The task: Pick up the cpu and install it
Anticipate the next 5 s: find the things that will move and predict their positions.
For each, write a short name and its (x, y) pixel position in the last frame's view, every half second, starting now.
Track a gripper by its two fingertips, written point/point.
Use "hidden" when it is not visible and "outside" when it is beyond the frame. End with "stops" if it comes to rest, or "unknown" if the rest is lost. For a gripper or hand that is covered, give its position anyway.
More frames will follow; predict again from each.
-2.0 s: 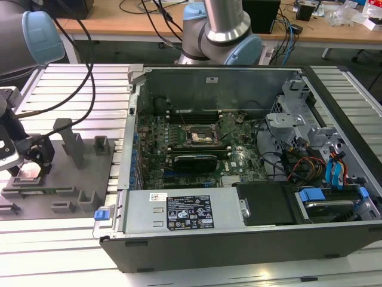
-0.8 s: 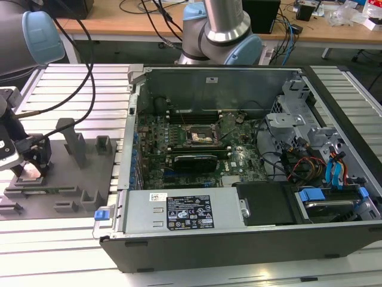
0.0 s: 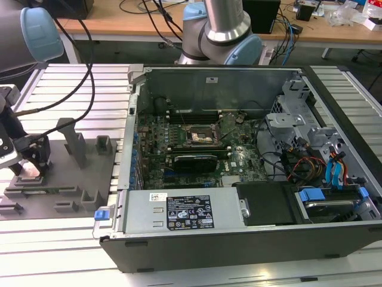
silver square CPU: (29, 170) (28, 169) (27, 168) (26, 166) (24, 164) (23, 163) (22, 161) (21, 160) (20, 159) (18, 158) (16, 156)
gripper: (43, 174)/(22, 176) (42, 173)/(21, 175) (41, 172)/(20, 173) (40, 170)/(19, 172) (39, 168)/(17, 170) (38, 167)/(16, 168) (37, 166)/(15, 168) (36, 165)/(14, 166) (35, 164)/(13, 165) (34, 162)/(12, 164) (32, 159)/(9, 161)

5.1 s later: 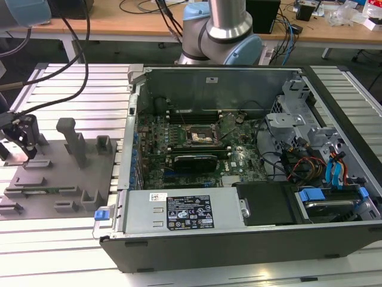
silver square CPU: (16, 156) (14, 154) (12, 151) (11, 149) (8, 146) (6, 145) (4, 143) (3, 141) (2, 139) (1, 137) (1, 135)
gripper: (32, 159)/(9, 161) (29, 156)/(6, 157) (28, 154)/(4, 155) (26, 152)/(2, 154) (25, 150)/(0, 151) (23, 147)/outside (21, 146)/outside (20, 144)/outside (19, 142)/outside (17, 140)/outside (16, 139)/outside

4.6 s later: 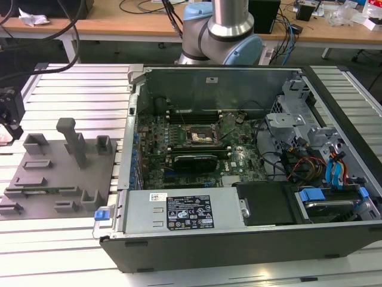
gripper: (17, 140)/outside (16, 138)/outside (14, 136)/outside (11, 133)/outside (9, 129)/outside (3, 119)/outside (3, 114)/outside (7, 104)/outside (6, 94)/outside (6, 94)/outside (13, 93)/outside

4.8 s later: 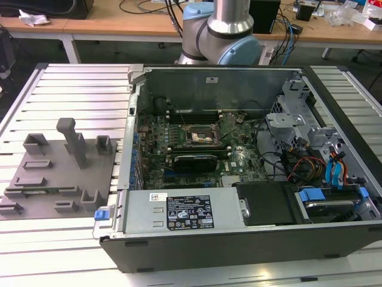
silver square CPU: hidden hidden (12, 88) (18, 88) (29, 88) (39, 88) (49, 88) (60, 88) (70, 88) (79, 88) (91, 88)
gripper: (8, 93)/outside (19, 93)/outside (29, 94)/(2, 95) (39, 94)/(13, 95) (48, 94)/(21, 95) (56, 94)/(29, 95) (66, 94)/(40, 95) (74, 94)/(48, 95) (86, 94)/(60, 95) (94, 94)/(69, 95) (105, 94)/(80, 95)

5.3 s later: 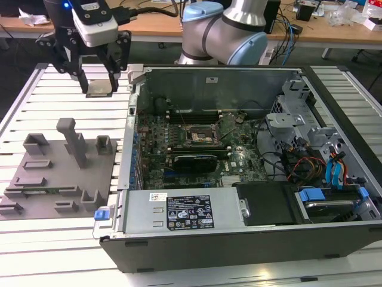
silver square CPU: (99, 88) (110, 88) (120, 88) (130, 88) (139, 88) (149, 88) (159, 88) (169, 88) (178, 88) (187, 88) (193, 88)
gripper: (113, 94)/(88, 95) (125, 94)/(100, 95) (133, 94)/(108, 95) (147, 94)/(122, 95) (157, 94)/(133, 95) (163, 94)/(139, 95) (173, 94)/(149, 95) (180, 94)/(156, 95) (190, 94)/(166, 95) (200, 94)/(177, 95) (205, 94)/(181, 95)

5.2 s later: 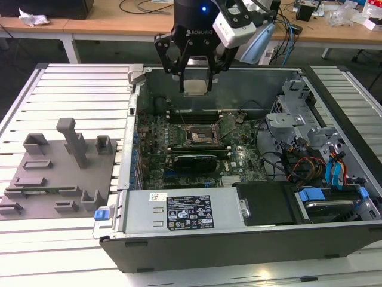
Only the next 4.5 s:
silver square CPU: (195, 88) (197, 90) (201, 92) (206, 92) (209, 92) (215, 92) (223, 93) (227, 94) (230, 96) (230, 100)
gripper: (206, 94)/(183, 95) (208, 97)/(185, 98) (211, 98)/(188, 99) (216, 98)/(194, 99) (221, 98)/(199, 99) (226, 99)/(204, 100) (233, 99)/(211, 100) (238, 99)/(217, 100) (240, 101)/(219, 102) (239, 105)/(218, 106)

